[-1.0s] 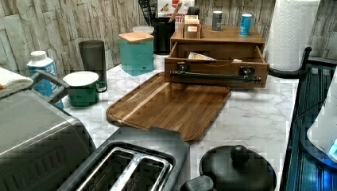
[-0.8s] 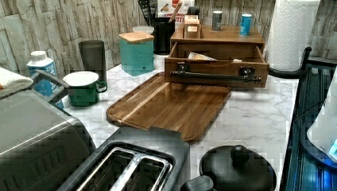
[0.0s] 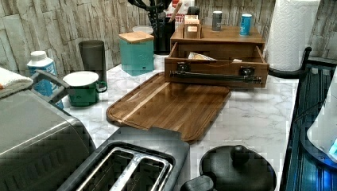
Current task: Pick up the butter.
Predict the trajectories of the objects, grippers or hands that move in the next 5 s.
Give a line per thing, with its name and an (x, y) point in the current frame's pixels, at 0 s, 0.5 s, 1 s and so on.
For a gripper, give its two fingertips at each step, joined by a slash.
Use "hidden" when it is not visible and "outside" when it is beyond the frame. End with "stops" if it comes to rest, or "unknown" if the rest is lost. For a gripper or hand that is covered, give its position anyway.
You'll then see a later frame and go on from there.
small white butter packet: (235, 65) (235, 65) (235, 65) (235, 65) (235, 65) (235, 65) (235, 65) (235, 65) (234, 63) (232, 58) (217, 43)
black robot gripper: (157, 39)/(161, 35) (174, 37)/(180, 33) (190, 30)/(209, 30) (198, 30)/(221, 32) (201, 36)/(223, 37) (214, 49)/(237, 51) (223, 60)/(248, 62) (223, 63)/(242, 65) (228, 61)/(237, 62) (227, 55)/(236, 57) (213, 41)/(223, 43)

